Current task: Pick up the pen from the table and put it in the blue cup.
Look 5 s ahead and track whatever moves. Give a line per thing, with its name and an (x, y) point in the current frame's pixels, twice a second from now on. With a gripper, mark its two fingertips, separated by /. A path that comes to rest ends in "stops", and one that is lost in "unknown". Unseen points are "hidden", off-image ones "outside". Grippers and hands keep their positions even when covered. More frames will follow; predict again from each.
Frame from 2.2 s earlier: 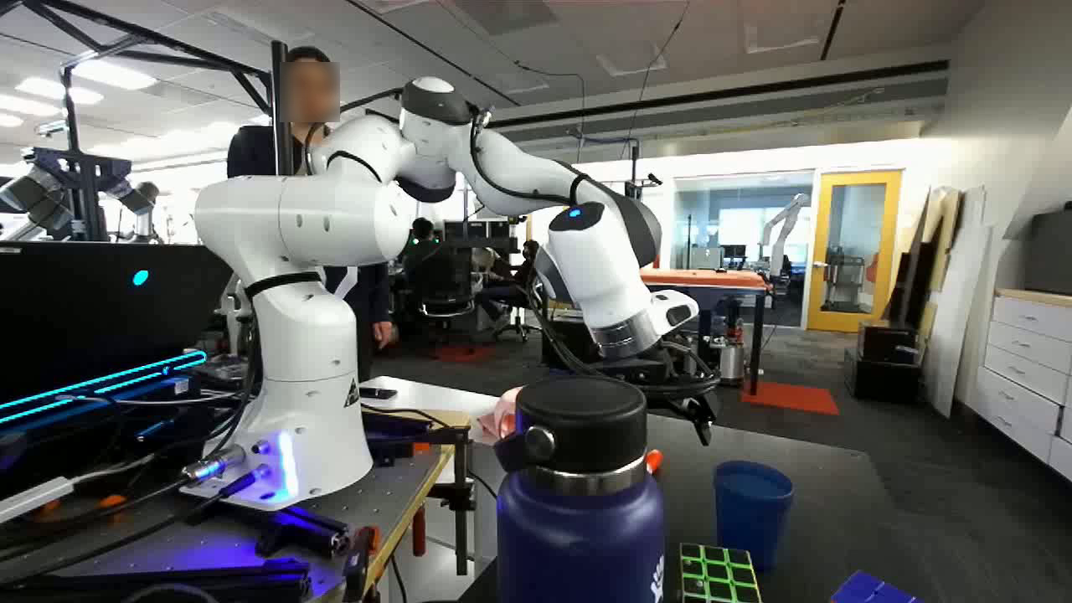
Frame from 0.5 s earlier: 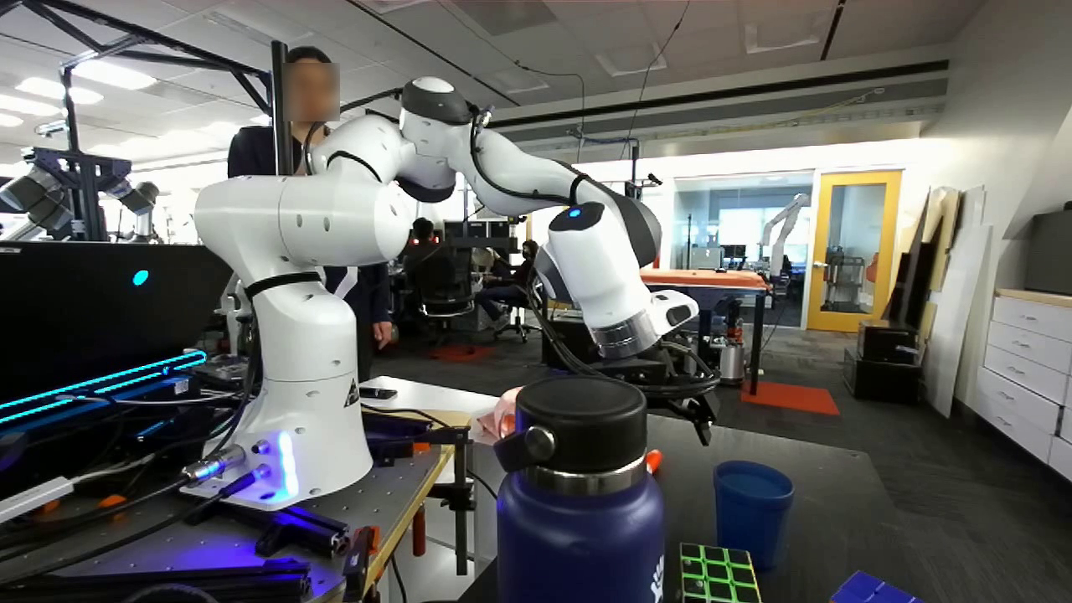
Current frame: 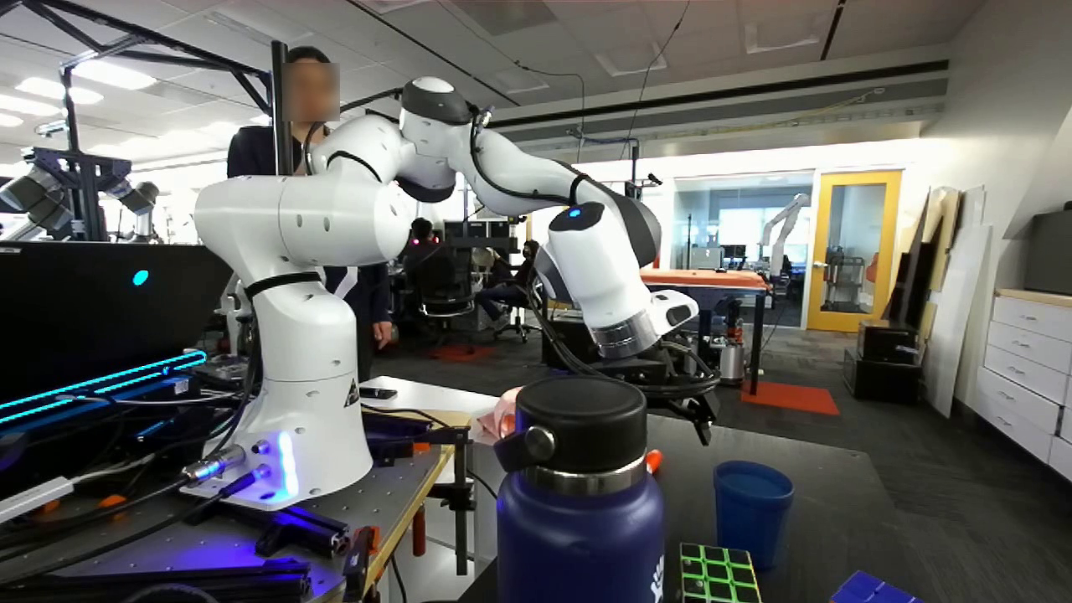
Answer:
gripper: (703, 442)/(645, 439) (702, 441)/(645, 439) (702, 441)/(644, 439) (700, 444)/(641, 439) (695, 447)/(636, 441) (692, 448)/(631, 441) (691, 447)/(630, 441) (687, 450)/(626, 442) (678, 457)/(618, 445) (669, 462)/(609, 449) (661, 469)/(601, 453)

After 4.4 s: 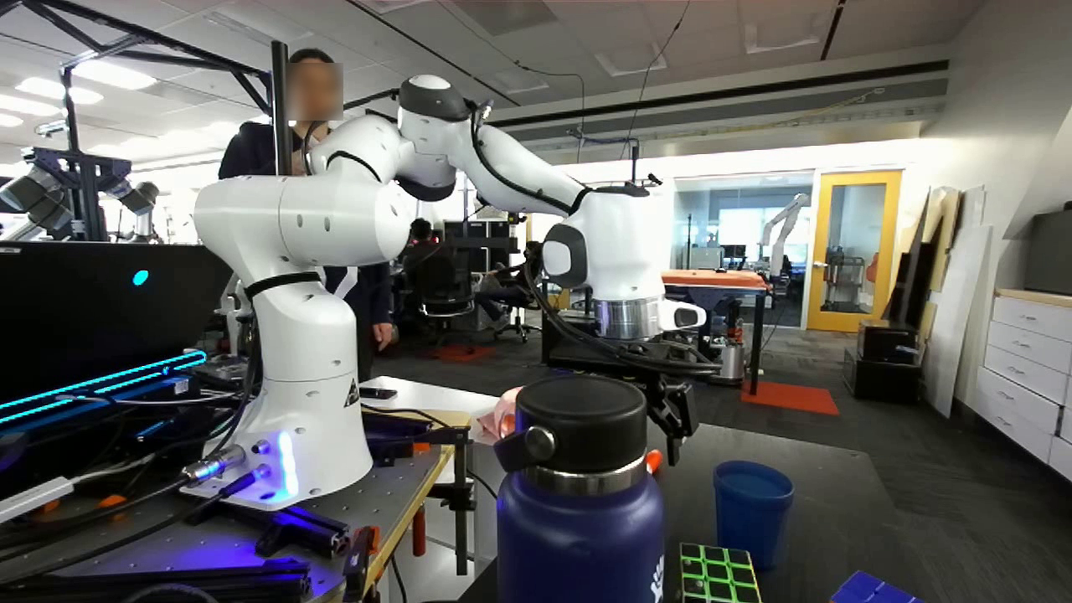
white marker pen with red cap: (638, 471) (638, 471) (638, 471) (640, 471) (641, 472) (643, 472) (642, 472) (640, 470) (651, 461) (664, 451) (680, 441)
gripper: (671, 462)/(610, 448) (664, 467)/(604, 452) (652, 477)/(594, 458) (648, 482)/(590, 462) (644, 488)/(588, 467) (635, 488)/(603, 476) (625, 485)/(615, 481) (628, 484)/(618, 480) (643, 474)/(632, 471) (659, 464)/(647, 461) (681, 451)/(669, 450)

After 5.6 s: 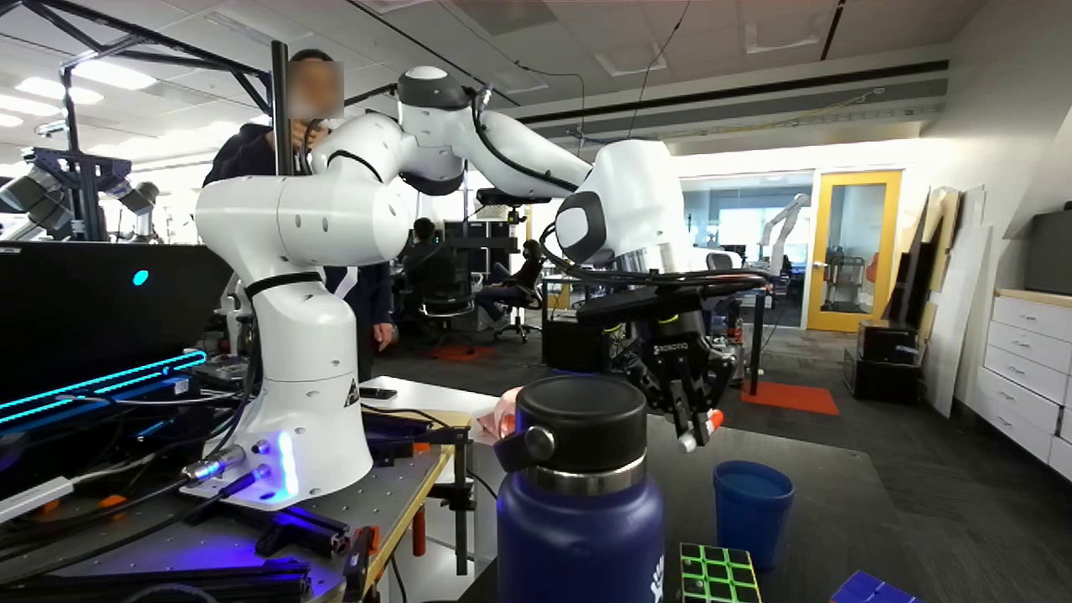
white marker pen with red cap: (700, 430) (713, 419) (727, 407) (736, 402) (737, 402) (734, 400) (733, 399) (739, 395) (749, 389) (753, 383) (753, 380)
gripper: (701, 442)/(688, 442) (716, 429)/(701, 430) (734, 412)/(718, 415) (745, 406)/(729, 409) (746, 405)/(730, 409) (746, 404)/(729, 408) (743, 402)/(727, 406) (753, 394)/(736, 399) (766, 384)/(748, 390) (768, 377)/(752, 384) (769, 372)/(754, 379)

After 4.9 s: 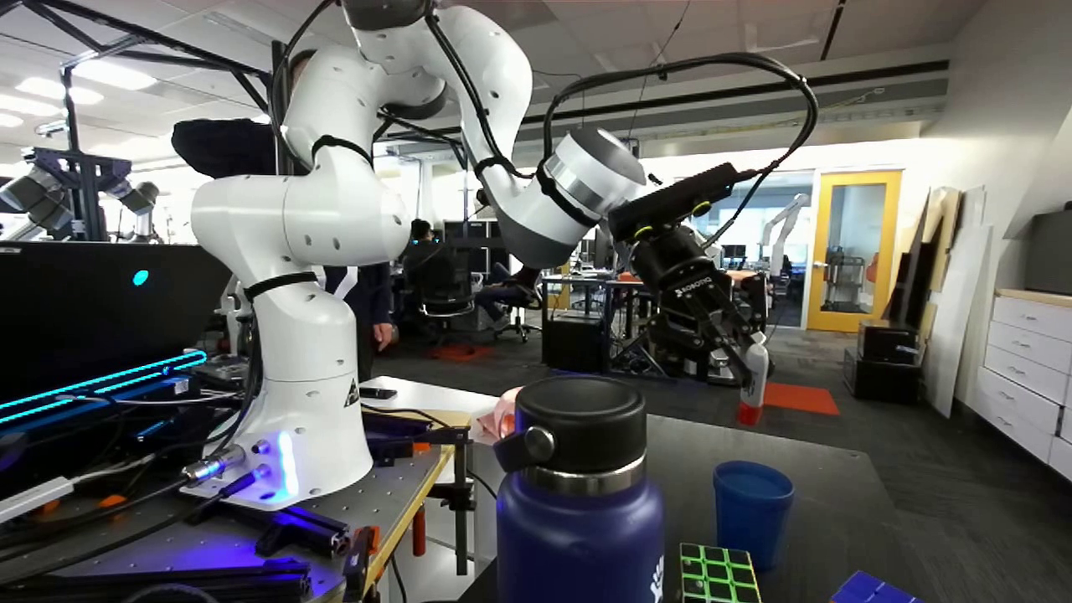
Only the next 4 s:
white marker pen with red cap: (754, 379) (751, 389) (754, 395) (758, 398) (756, 411) (748, 433) (745, 479) (744, 498) (744, 497)
gripper: (769, 372)/(754, 379) (765, 377)/(750, 384) (774, 378)/(759, 385) (779, 376)/(765, 383) (771, 395)/(757, 402) (763, 416)/(749, 422) (764, 424)/(733, 439) (787, 393)/(725, 429) (792, 385)/(725, 424)

